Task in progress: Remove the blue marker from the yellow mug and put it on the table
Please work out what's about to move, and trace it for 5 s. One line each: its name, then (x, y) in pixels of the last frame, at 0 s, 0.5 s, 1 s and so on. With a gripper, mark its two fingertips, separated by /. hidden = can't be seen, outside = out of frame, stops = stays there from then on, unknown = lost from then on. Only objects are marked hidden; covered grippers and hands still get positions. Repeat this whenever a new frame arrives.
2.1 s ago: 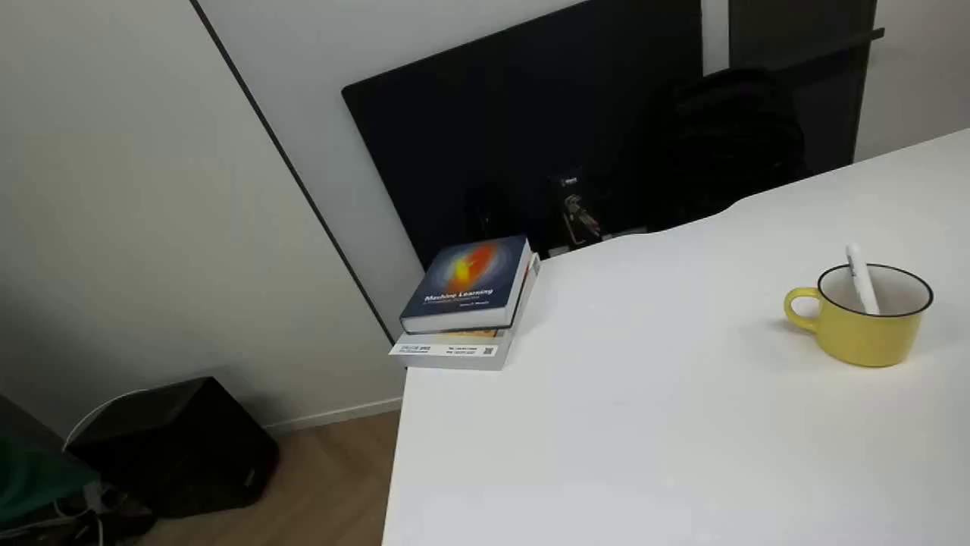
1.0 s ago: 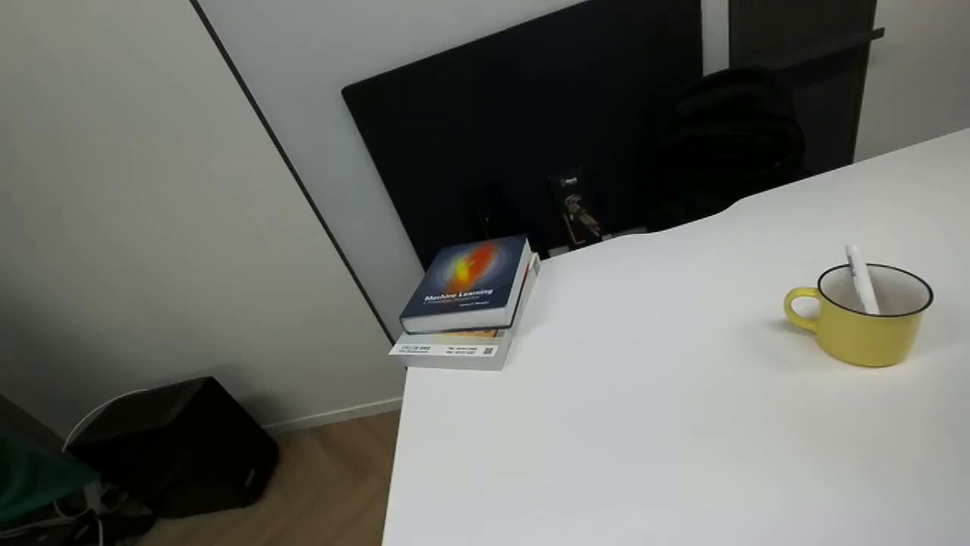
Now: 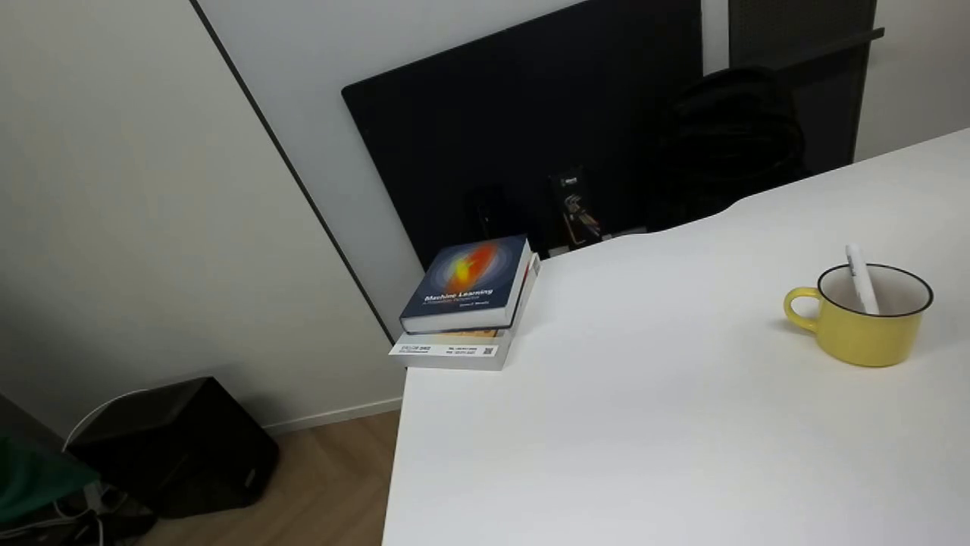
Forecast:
gripper: outside outside outside outside outside outside outside/(944, 218) outside/(899, 237) (944, 240)/(875, 252) (920, 250)/(856, 263) (912, 244)/(848, 257)

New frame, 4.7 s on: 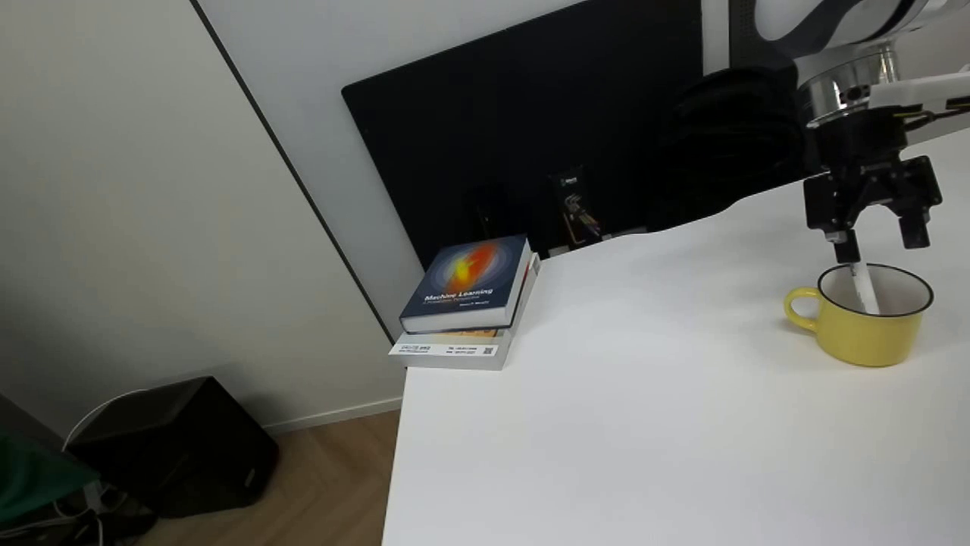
white marker with blue cap: (868, 297) (868, 297) (868, 297) (868, 297) (868, 297) (886, 298) (893, 275) (897, 244) (902, 214) (925, 166) (933, 141)
yellow mug: (867, 315) (867, 315) (867, 315) (867, 315) (867, 315) (880, 318) (888, 319) (893, 320) stops
gripper: (916, 251)/(852, 264) (910, 238)/(847, 252) (909, 244)/(847, 258) (905, 249)/(840, 262) (893, 254)/(844, 263) (874, 263)/(858, 266) (889, 262)/(874, 265) (876, 222)/(862, 226) (883, 175)/(868, 180) (903, 127)/(888, 133) (913, 102)/(897, 109)

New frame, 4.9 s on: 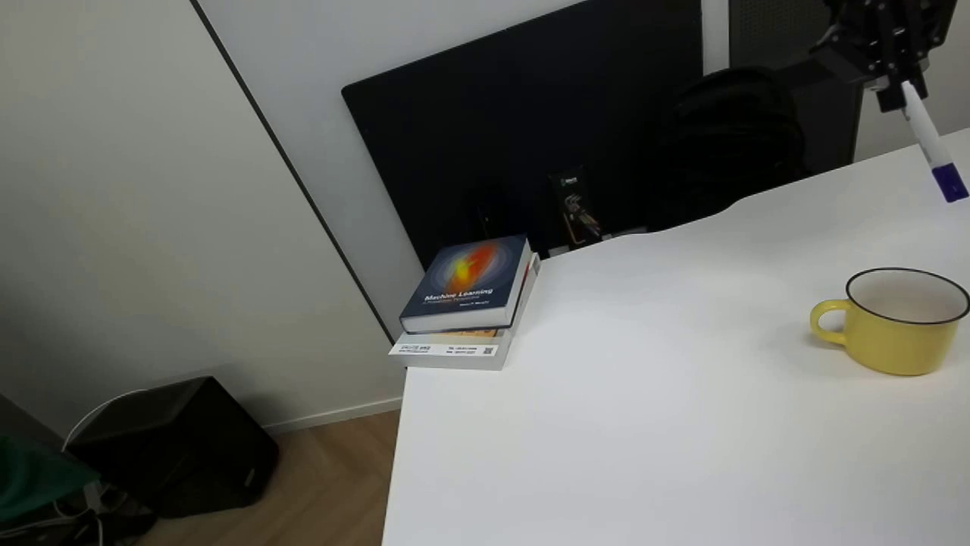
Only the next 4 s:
white marker with blue cap: (932, 141) (941, 138) (962, 125) hidden hidden hidden hidden hidden hidden
gripper: (911, 103)/(895, 109) (921, 99)/(905, 106) (935, 88)/(918, 95) outside outside outside outside outside outside

